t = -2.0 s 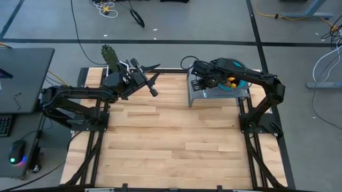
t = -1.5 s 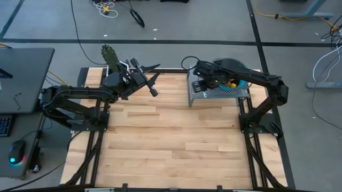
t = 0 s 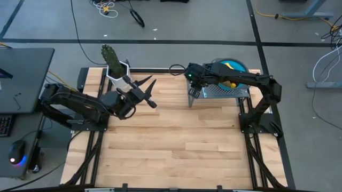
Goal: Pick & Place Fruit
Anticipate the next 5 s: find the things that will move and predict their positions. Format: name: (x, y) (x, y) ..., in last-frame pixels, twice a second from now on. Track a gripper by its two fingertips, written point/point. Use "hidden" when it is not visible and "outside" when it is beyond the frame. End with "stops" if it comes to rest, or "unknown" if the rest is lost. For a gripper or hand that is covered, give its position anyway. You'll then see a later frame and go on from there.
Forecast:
robot's left gripper: (153, 75)/(156, 79) (149, 80)/(153, 83) (148, 83)/(152, 86) stops
robot's right gripper: (195, 85)/(197, 81) (197, 76)/(199, 72) (196, 75)/(198, 71) (196, 76)/(197, 72) (198, 74)/(199, 70) (199, 74)/(201, 70) (200, 73)/(202, 68) (196, 77)/(197, 72) (201, 75)/(202, 71) (200, 73)/(202, 69) (196, 88)/(198, 83)

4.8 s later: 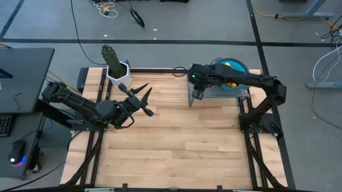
robot's left gripper: (148, 83)/(152, 87) (148, 83)/(152, 87) (148, 84)/(152, 87) (148, 84)/(152, 87) (148, 84)/(152, 87) (148, 84)/(152, 87) (170, 105)/(170, 110) (170, 102)/(169, 103) (152, 98)/(152, 98) (138, 102)/(138, 102) (133, 104)/(133, 104)
robot's right gripper: (196, 86)/(198, 81) (196, 87)/(198, 82) (198, 89)/(200, 84) (200, 89)/(201, 85) (200, 89)/(201, 85) (198, 87)/(200, 83) (201, 98)/(203, 93) (206, 109)/(207, 104) (213, 107)/(213, 107) (215, 109)/(215, 109) (216, 108)/(216, 108)

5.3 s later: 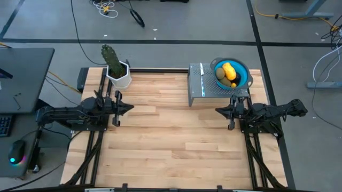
robot's left gripper: (134, 106)/(134, 106) (133, 100)/(134, 102) stops

